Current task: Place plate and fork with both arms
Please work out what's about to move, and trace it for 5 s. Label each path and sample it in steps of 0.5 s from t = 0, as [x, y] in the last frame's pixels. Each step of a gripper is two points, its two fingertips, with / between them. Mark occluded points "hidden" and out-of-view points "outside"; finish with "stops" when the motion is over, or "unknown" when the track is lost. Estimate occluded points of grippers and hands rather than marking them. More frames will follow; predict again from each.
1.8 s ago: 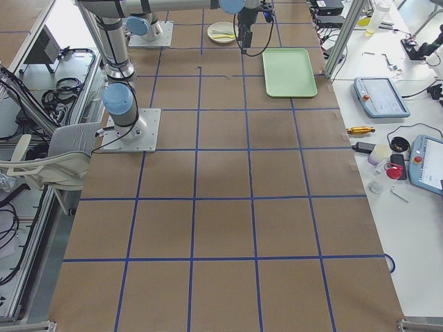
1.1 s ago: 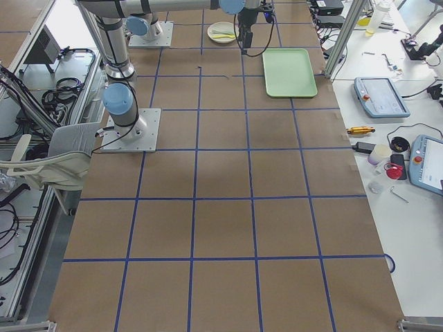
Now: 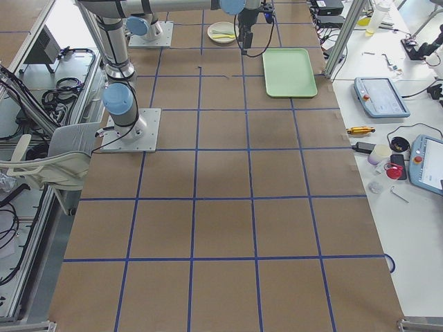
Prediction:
round cream plate: [222, 32] [222, 32] [222, 32] [222, 32] [222, 32] [222, 32] [222, 32] [222, 32] [222, 31] [223, 30] [232, 33]
yellow plastic fork: [224, 36] [224, 36] [224, 36] [224, 36] [224, 36] [224, 36] [224, 36] [224, 36] [224, 35] [224, 34] [233, 36]
pale green spoon: [222, 31] [222, 31] [222, 31] [222, 31] [222, 31] [222, 31] [222, 31] [222, 31] [222, 30] [222, 29] [231, 32]
robot's left gripper: [237, 1]/[238, 10] [237, 1]/[237, 11] [237, 2]/[237, 12] outside/[237, 8] outside/[232, 5] [227, 7]/[226, 13] [224, 17]/[222, 22] [222, 21]/[221, 24] [221, 23]/[221, 23] [223, 21]/[223, 22] [225, 15]/[226, 15]

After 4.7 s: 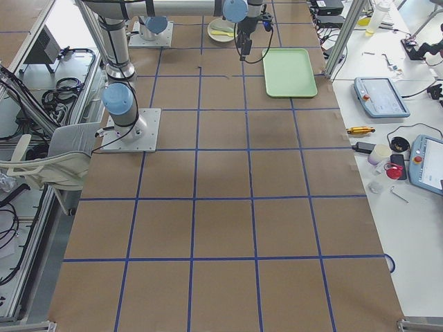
round cream plate: [223, 30] [239, 35] [256, 40] [270, 46] [277, 55] [284, 64] [287, 69] stops
yellow plastic fork: [224, 33] [240, 39] [256, 44] [270, 50] [277, 59] [284, 68] [287, 74] stops
pale green spoon: [222, 28] [238, 34] [254, 39] [267, 46] [274, 55] [280, 64] [284, 69] stops
robot's left gripper: [223, 19]/[223, 19] [230, 15]/[230, 15] [248, 24]/[248, 24] [265, 40]/[265, 40] [278, 53]/[278, 53] [280, 60]/[280, 60] [279, 60]/[280, 60] [278, 53]/[282, 56] [268, 35]/[271, 43] [253, 12]/[252, 21] outside/[242, 9]
robot's right gripper: [239, 48]/[242, 61] [238, 49]/[242, 61] [238, 48]/[241, 61] [237, 48]/[240, 61] [237, 48]/[240, 61] [238, 49]/[241, 61] [238, 48]/[241, 61] [240, 48]/[244, 60] [253, 52]/[257, 64] [268, 58]/[271, 71] [281, 59]/[284, 71]

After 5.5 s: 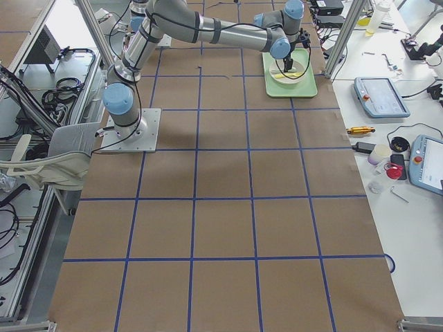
robot's left gripper: outside/[235, 3] outside/[232, 7] stops
robot's right gripper: [281, 60]/[285, 72] [286, 67]/[289, 76] [287, 67]/[290, 76] [285, 69]/[287, 77] [284, 72]/[286, 78] stops

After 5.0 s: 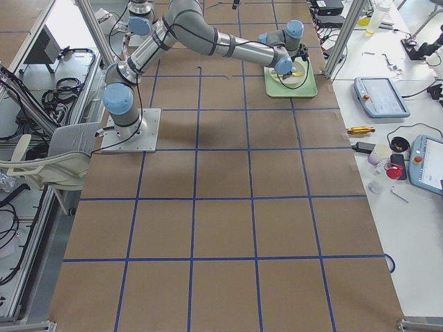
yellow plastic fork: [288, 75] [289, 74] [289, 74] [290, 72] [291, 73] [293, 78] [294, 84] [294, 88] stops
robot's right gripper: [282, 73]/[284, 79] [282, 73]/[284, 80] [282, 76]/[283, 79] [282, 74]/[283, 78] [284, 69]/[285, 73] [289, 77]/[290, 80] [289, 86]/[290, 89] [287, 89]/[288, 92] [287, 84]/[288, 94] [275, 67]/[279, 80] [256, 55]/[259, 68]

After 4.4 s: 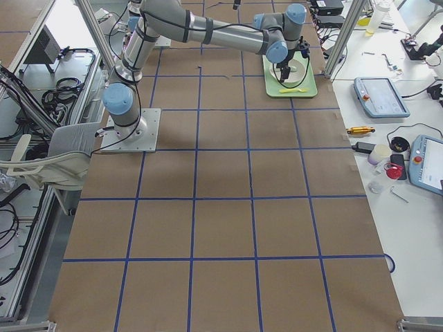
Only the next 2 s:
robot's right gripper: [278, 69]/[281, 82] [259, 56]/[261, 70] [244, 45]/[247, 59] [239, 43]/[242, 56] [241, 47]/[244, 61]

